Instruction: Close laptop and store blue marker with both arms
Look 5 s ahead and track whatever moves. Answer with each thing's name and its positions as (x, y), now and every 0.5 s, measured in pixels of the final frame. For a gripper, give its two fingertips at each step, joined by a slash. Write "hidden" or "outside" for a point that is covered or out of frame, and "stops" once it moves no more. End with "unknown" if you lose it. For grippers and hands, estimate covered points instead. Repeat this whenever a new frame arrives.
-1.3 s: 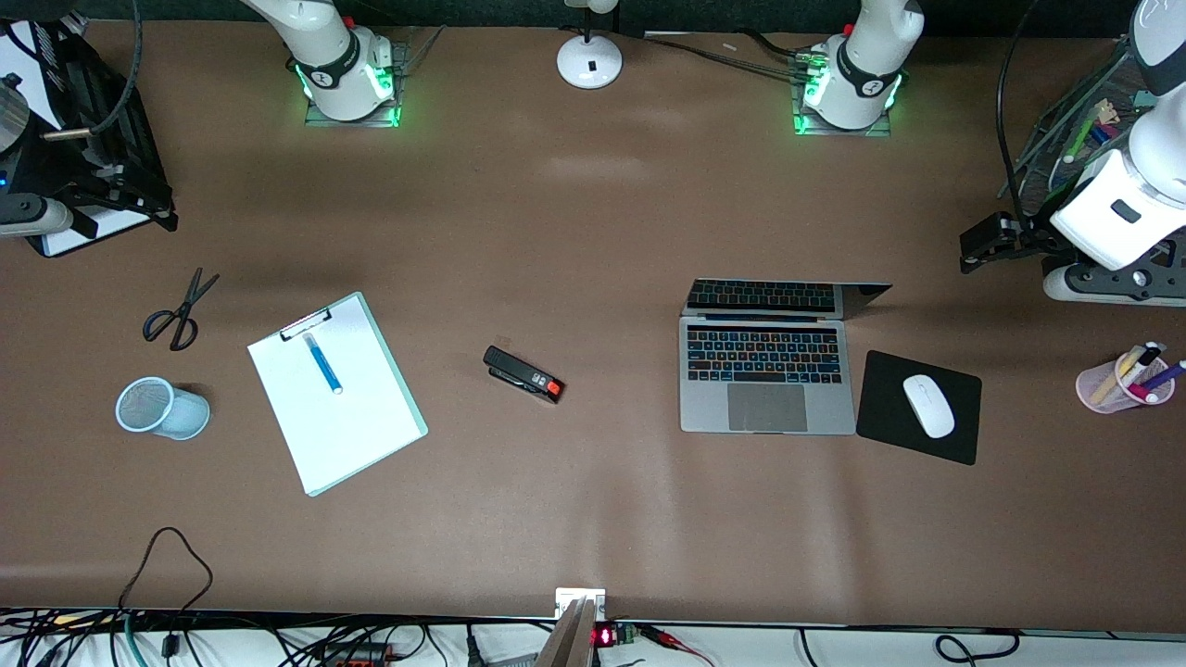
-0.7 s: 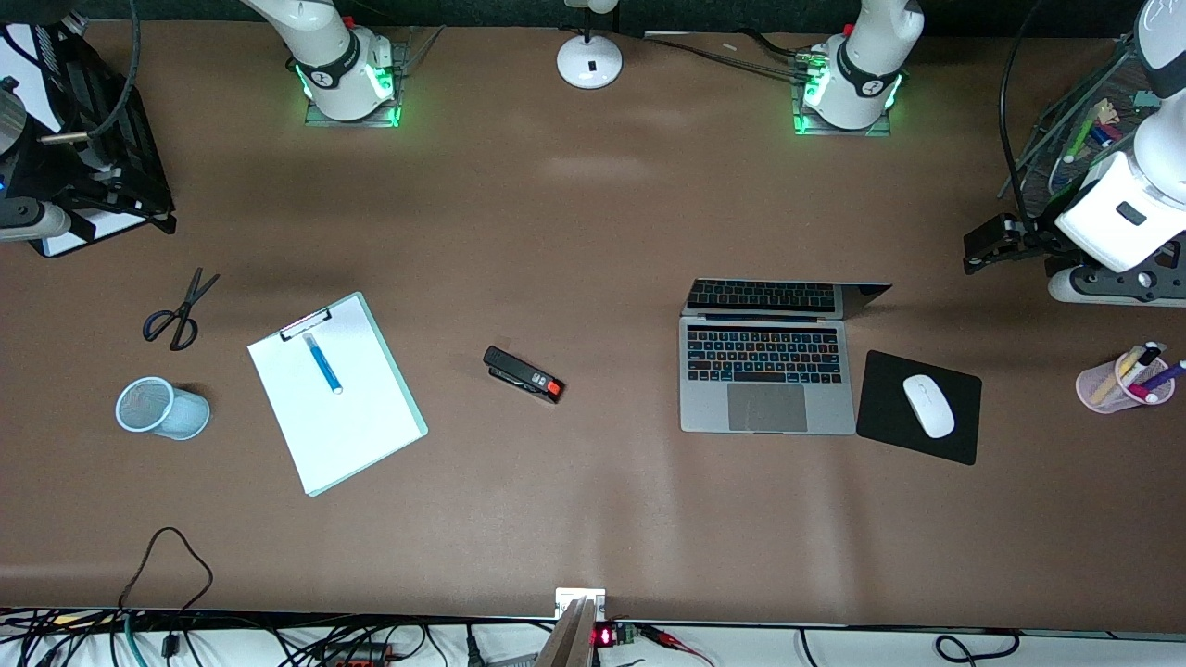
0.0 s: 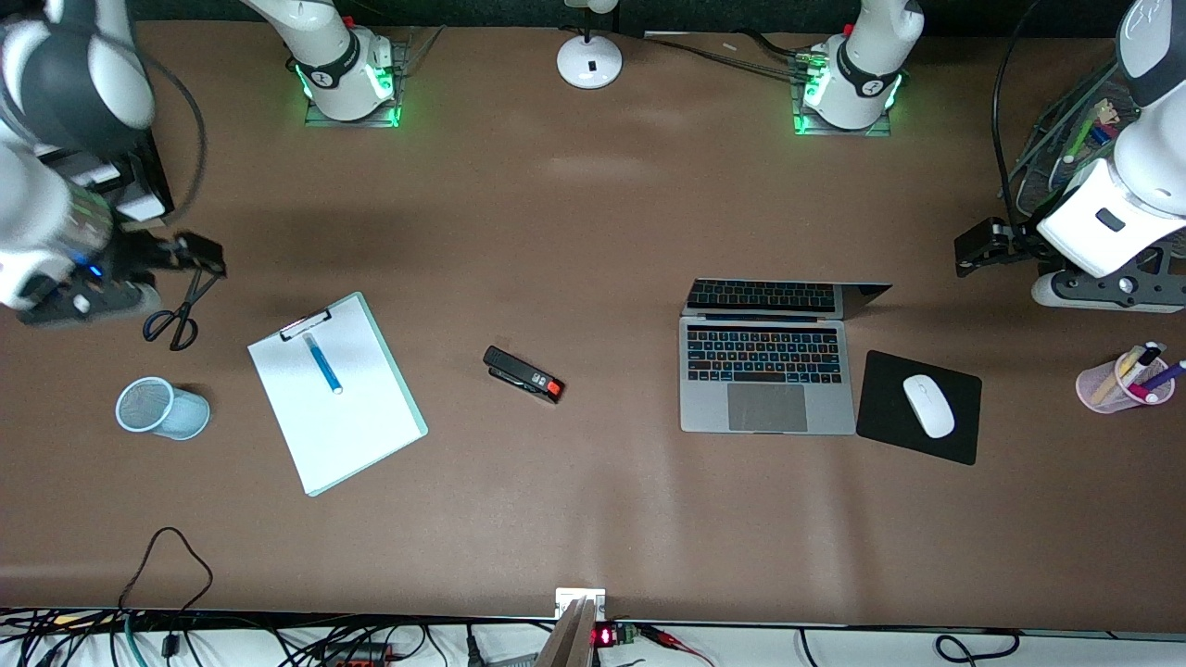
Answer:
blue marker: (322, 361) (322, 361) (322, 361) (322, 361) hidden hidden hidden (258, 365) hidden (141, 401) (156, 409)
robot's left gripper: (960, 270)/(1036, 274) (954, 279)/(1017, 282) (971, 280)/(979, 281) (939, 249)/(940, 249) (839, 244)/(840, 244) (786, 270)/(786, 270) (791, 294)/(791, 294) (785, 325)/(786, 326) (781, 363)/(781, 363) (773, 396)/(773, 396) (763, 409)/(763, 409)
robot's right gripper: (155, 284)/(220, 273) (213, 349)/(268, 331) (261, 390)/(306, 368) (314, 397)/(344, 380) (321, 399)/(344, 385) (330, 396)/(340, 390) (311, 405)/(319, 401) (235, 406)/(244, 399) (169, 402)/(177, 392) (124, 411)/(131, 401) (141, 416)/(147, 406)

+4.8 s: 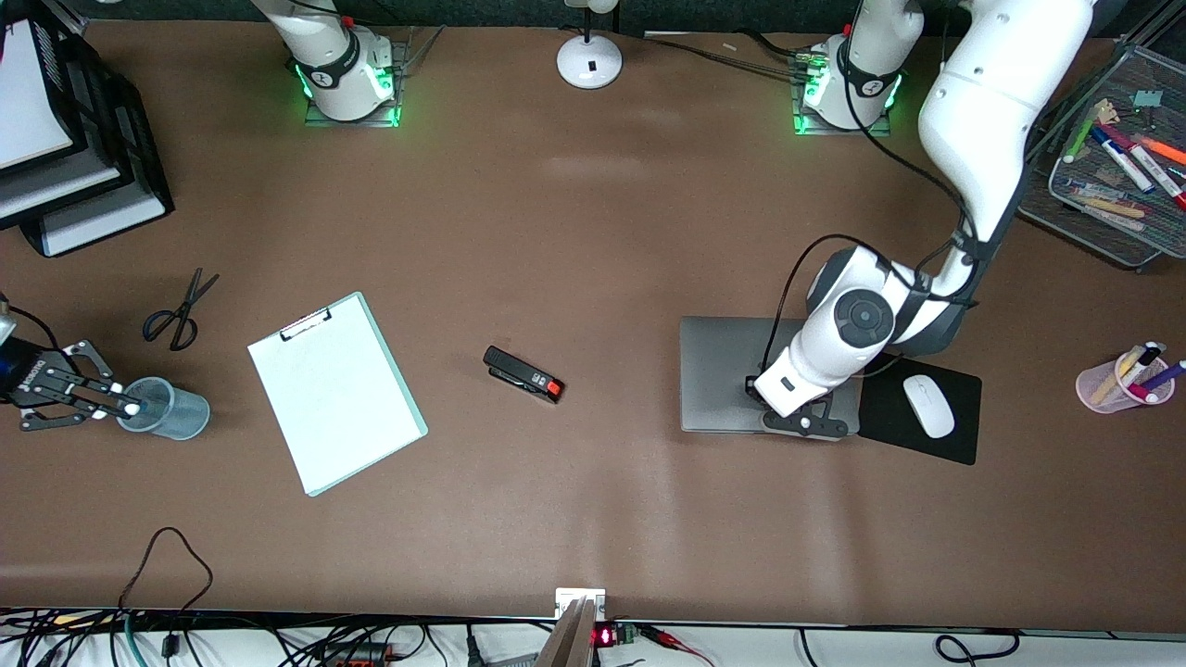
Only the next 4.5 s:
blue marker: (150, 409) (163, 408) (174, 408) stops
robot's left gripper: (767, 403)/(768, 404) (763, 411)/(763, 411) (778, 415)/(778, 415) (824, 381)/(827, 381) (865, 349)/(911, 356) (898, 291)/(974, 300) (921, 272)/(999, 279) (995, 261)/(1072, 262) (973, 254)/(1049, 258) (974, 255)/(1049, 258)
robot's right gripper: (137, 415)/(143, 405) (132, 417)/(145, 397) (97, 421)/(129, 367) (80, 385)/(123, 335) (107, 336)/(162, 302) (123, 284)/(186, 270) (109, 243)/(177, 241) (97, 225)/(166, 224) (108, 231)/(178, 230) (108, 243)/(178, 241)

